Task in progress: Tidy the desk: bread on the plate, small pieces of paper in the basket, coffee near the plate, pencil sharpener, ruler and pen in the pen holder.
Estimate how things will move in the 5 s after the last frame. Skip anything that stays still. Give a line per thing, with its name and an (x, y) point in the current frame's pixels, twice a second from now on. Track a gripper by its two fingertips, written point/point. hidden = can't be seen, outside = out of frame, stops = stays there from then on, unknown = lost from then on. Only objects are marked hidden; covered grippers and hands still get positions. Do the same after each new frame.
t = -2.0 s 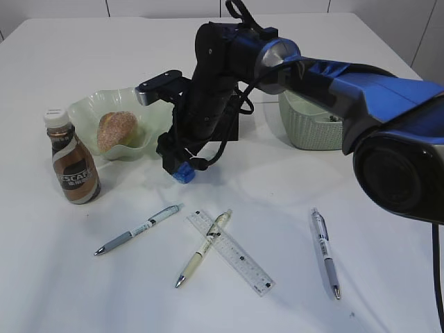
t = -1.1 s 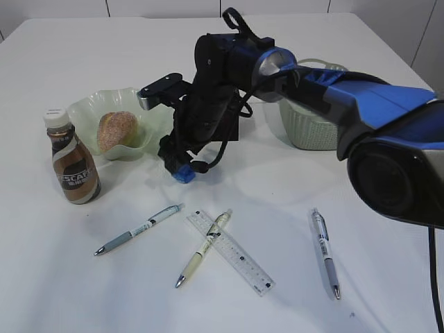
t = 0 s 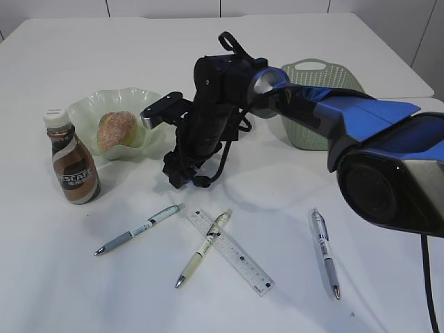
blue pencil sharpener: (184, 173) hidden hidden hidden hidden hidden (201, 87) (222, 63) (229, 52) (228, 49) (225, 68)
robot's right gripper: (175, 183)/(194, 166) (178, 183)/(194, 167) (181, 180)/(194, 168) (186, 182)/(198, 169) (186, 178)/(198, 165) (179, 154)/(193, 144) (184, 92)/(203, 83) (207, 73)/(226, 63) (223, 61)/(244, 52) (218, 49)/(238, 41) (214, 72)/(233, 65)

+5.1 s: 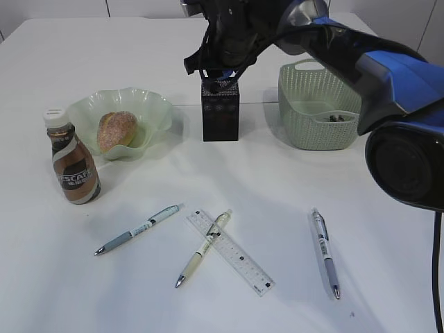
blue pencil sharpener: (224, 71) (225, 69) (226, 81) hidden hidden hidden hidden hidden hidden hidden hidden
robot's right gripper: (215, 74)/(234, 67) (216, 71)/(235, 65) (214, 82)/(233, 77) (213, 91)/(231, 86) (213, 89)/(231, 85) (214, 87)/(232, 83) (209, 85)/(228, 81) (212, 84)/(232, 80) (208, 86)/(229, 81) (217, 65)/(240, 61) (236, 8)/(265, 4)

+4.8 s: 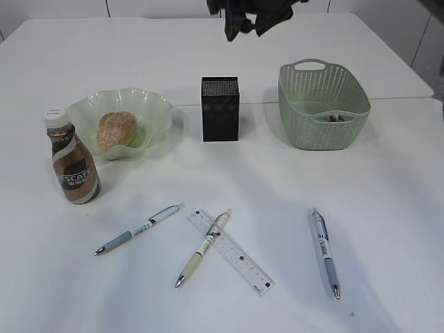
robot's right gripper: (230, 39)/(256, 34) outside outside (294, 122)/(327, 117) (262, 187)/(288, 177) (235, 224)/(258, 208) (233, 243)/(255, 227) (219, 229)/(241, 214) (216, 242)/(237, 225) (219, 255)/(241, 238) (208, 254)/(229, 238)

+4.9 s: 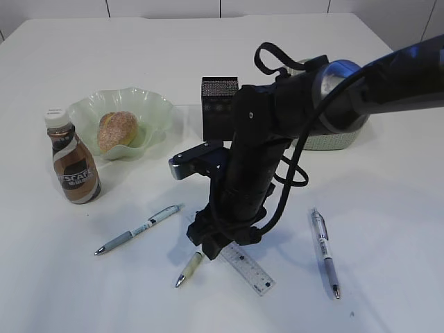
clear plastic ruler: (231, 253) (231, 253) (231, 253) (231, 253) (231, 253) (231, 253) (232, 254) (235, 260) (234, 258) (225, 242) (217, 219)
robot's right gripper: (208, 256)/(230, 239) (211, 252)/(232, 235) (211, 253)/(232, 235) (213, 258)/(233, 241) (212, 258)/(232, 241) (212, 259)/(233, 242) (218, 260)/(232, 248) (220, 265)/(234, 252) (225, 271)/(239, 258) (209, 242)/(223, 231) (205, 228)/(219, 217)

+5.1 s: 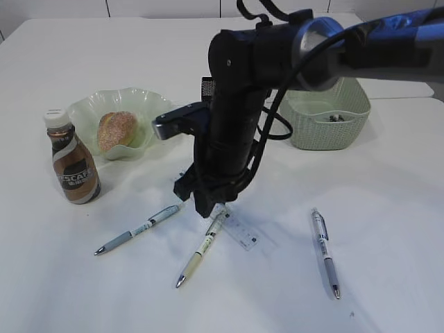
clear plastic ruler: (216, 210) (206, 147) (209, 89) (199, 39) (214, 14) (209, 22) (212, 39) (214, 54) (215, 65) (217, 80) (216, 92)
robot's right gripper: (202, 214)/(217, 204) (195, 148)/(210, 139) (200, 94)/(215, 87) (187, 43)/(203, 37) (206, 13)/(222, 8) (201, 19)/(217, 14) (204, 35)/(220, 30) (210, 51)/(225, 46) (211, 63)/(225, 58) (211, 66)/(225, 62) (208, 73)/(230, 66)

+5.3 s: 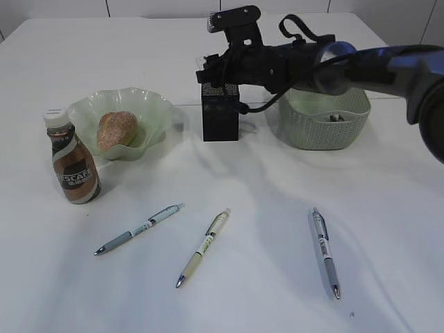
robot's right gripper: (209, 71)/(231, 65) (216, 39)/(242, 33) (248, 48)/(277, 42) (255, 62)/(287, 59) (288, 62)/(323, 56) (349, 148)/(392, 144) (332, 190)/(371, 186) (317, 219)/(354, 216) (309, 239)/(343, 236) (309, 255)/(343, 252) (299, 251)/(332, 249)

